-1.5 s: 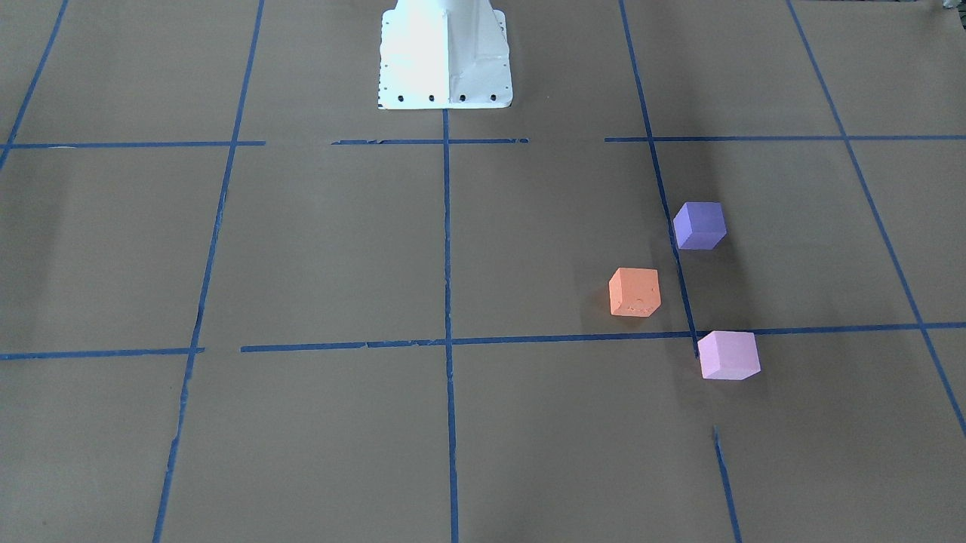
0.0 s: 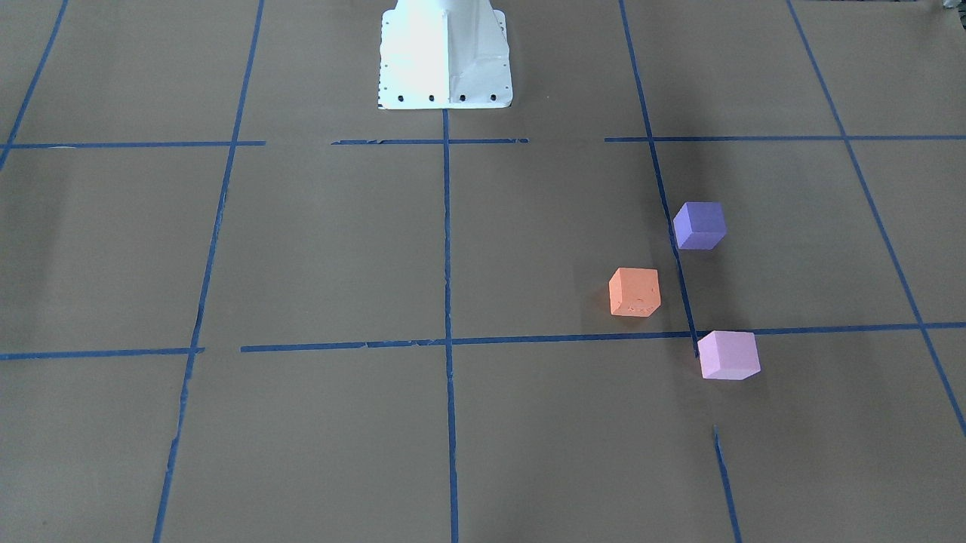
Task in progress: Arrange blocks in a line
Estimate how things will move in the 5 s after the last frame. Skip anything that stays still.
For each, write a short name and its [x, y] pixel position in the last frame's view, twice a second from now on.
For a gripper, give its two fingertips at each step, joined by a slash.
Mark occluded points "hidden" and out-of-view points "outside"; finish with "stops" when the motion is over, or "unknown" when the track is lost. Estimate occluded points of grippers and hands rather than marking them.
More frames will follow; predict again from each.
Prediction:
robot's left gripper: outside outside/[929, 198] [852, 230]/[799, 221] [734, 257]/[682, 244] [673, 269]/[623, 258] [674, 276]/[624, 268] [672, 286]/[621, 281] [668, 295]/[617, 290] [662, 297]/[611, 292] stops

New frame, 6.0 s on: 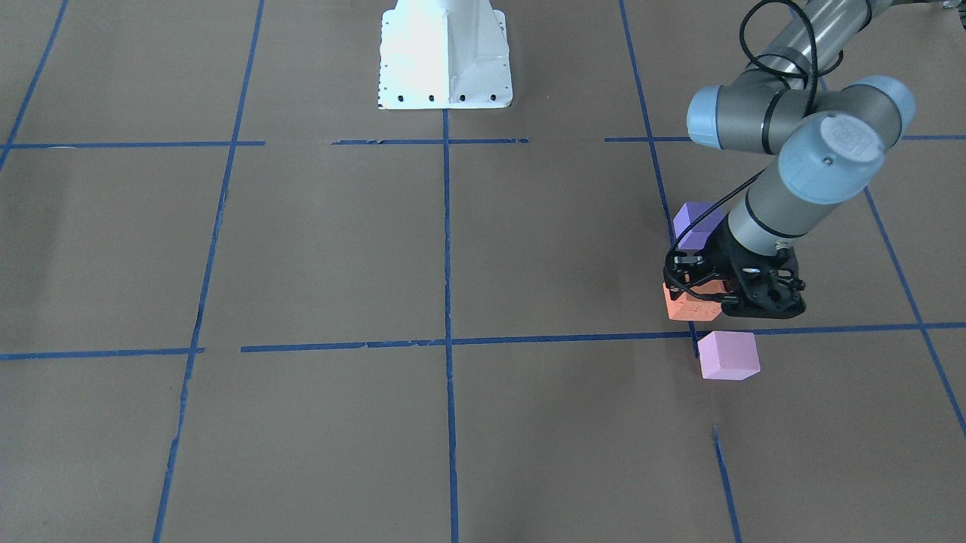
orange cube: [693, 296] [757, 275] [765, 277] [759, 287] [736, 285] [726, 285] [722, 285] stops
robot's left gripper: [704, 298]/[669, 295] [775, 276]/[738, 274] [780, 277]/[745, 275] [771, 288]/[737, 286] [750, 288]/[717, 284] [737, 289]/[705, 285] [733, 290]/[701, 286] [728, 291]/[697, 287] stops

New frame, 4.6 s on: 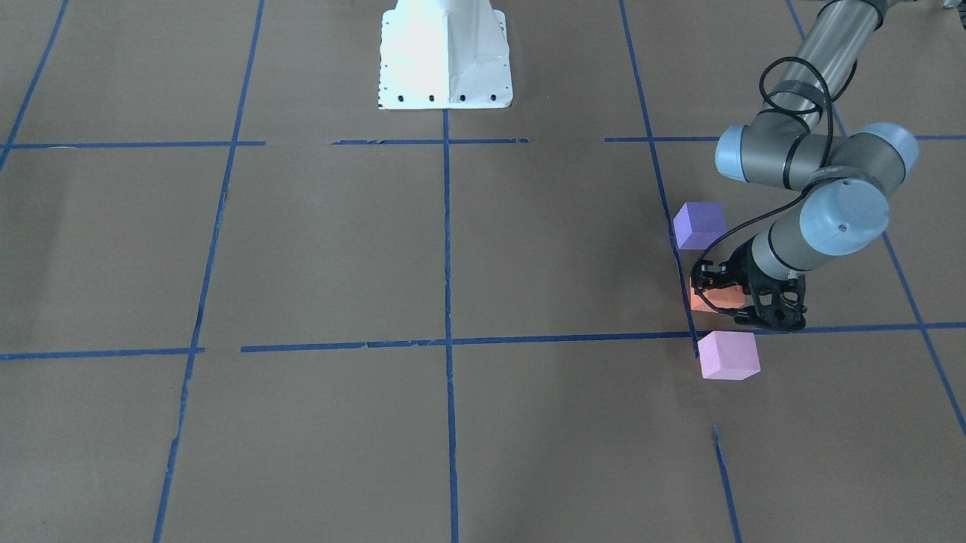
robot's left gripper: [726, 294]/[695, 289] [729, 295]/[693, 290] [738, 295]/[688, 288] [740, 294]/[689, 286] [744, 291]/[693, 284] [762, 281]/[709, 274] [847, 265]/[791, 262] outside/[912, 246] outside/[943, 227] outside/[946, 215] outside/[959, 213]

